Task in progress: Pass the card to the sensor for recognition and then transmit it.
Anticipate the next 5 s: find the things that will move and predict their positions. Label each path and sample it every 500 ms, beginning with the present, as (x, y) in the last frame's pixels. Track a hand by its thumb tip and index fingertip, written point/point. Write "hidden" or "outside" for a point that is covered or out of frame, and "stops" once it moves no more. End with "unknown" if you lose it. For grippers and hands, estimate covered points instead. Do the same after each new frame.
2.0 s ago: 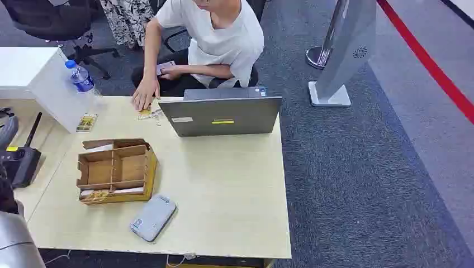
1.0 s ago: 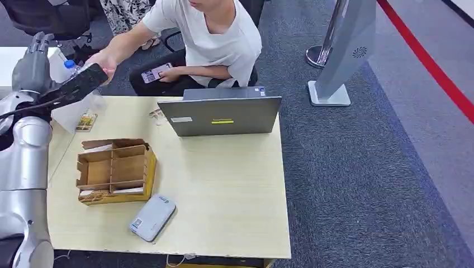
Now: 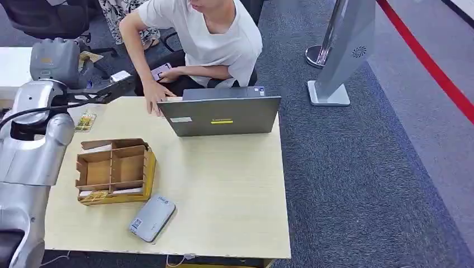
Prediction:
yellow printed card: (90, 56) (124, 135) (122, 184) (126, 194) hidden hidden (109, 100) (129, 107) (149, 115) stops
pale printed card: (157, 114) (113, 127) (90, 187) (98, 196) (98, 196) (98, 196) (100, 196) (109, 193) (117, 191) stops
robot hand: (88, 63)/(85, 53) (121, 137)/(119, 128) (140, 200)/(139, 188) (140, 218)/(144, 208) (145, 198)/(144, 187) (121, 145)/(118, 129) (102, 114)/(100, 91) (106, 167)/(111, 133) (110, 221)/(123, 175) (113, 213)/(121, 168) (115, 205)/(119, 161)
human hand on the left: (175, 97)/(160, 115) (117, 120)/(109, 126) (106, 178)/(98, 184) (109, 186)/(104, 197) (99, 124)/(95, 135) (103, 112)/(96, 116) (111, 98)/(101, 96) (133, 78)/(126, 79) (155, 57)/(150, 61) (155, 52)/(153, 58) (155, 47)/(155, 55)
human hand on the right: (160, 74)/(159, 81) (159, 78)/(159, 84) (158, 81)/(159, 88) (157, 82)/(158, 89) (157, 82)/(158, 89) (157, 82)/(158, 89) (158, 82)/(159, 88) (159, 79)/(159, 85) (159, 76)/(159, 82) (158, 63)/(154, 68) (157, 51)/(150, 55)

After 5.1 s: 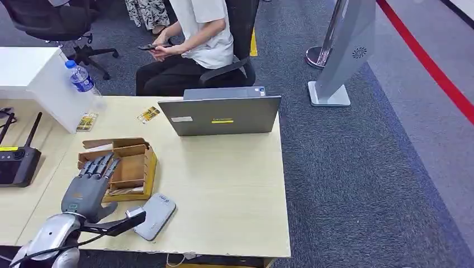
pale printed card: (117, 191) (120, 189) (123, 187) (131, 179) (121, 144) (107, 76) (115, 111) (124, 146) (114, 171) (101, 193) (101, 193)
robot hand: (116, 204)/(118, 159) (119, 196)/(120, 167) (123, 189)/(122, 175) (126, 182)/(124, 173) (112, 148)/(110, 140) (105, 80)/(104, 71) (77, 110)/(74, 83) (49, 141)/(44, 95) outside outside outside
human hand on the left: (155, 46)/(156, 54) (158, 51)/(160, 60) (160, 56)/(165, 65) (164, 58)/(161, 61) (160, 57)/(166, 70) (157, 57)/(155, 61) (156, 62)/(156, 68) (156, 67)/(157, 74) (155, 69)/(157, 75) (155, 70)/(158, 76) (164, 79)/(161, 81)
human hand on the right: (156, 48)/(150, 52) (163, 55)/(158, 59) (170, 62)/(166, 67) (171, 64)/(175, 68) (141, 80)/(130, 96) (104, 66)/(110, 83) (113, 103)/(119, 114) (121, 139)/(129, 146) (111, 149)/(115, 157) (96, 152)/(96, 163) outside

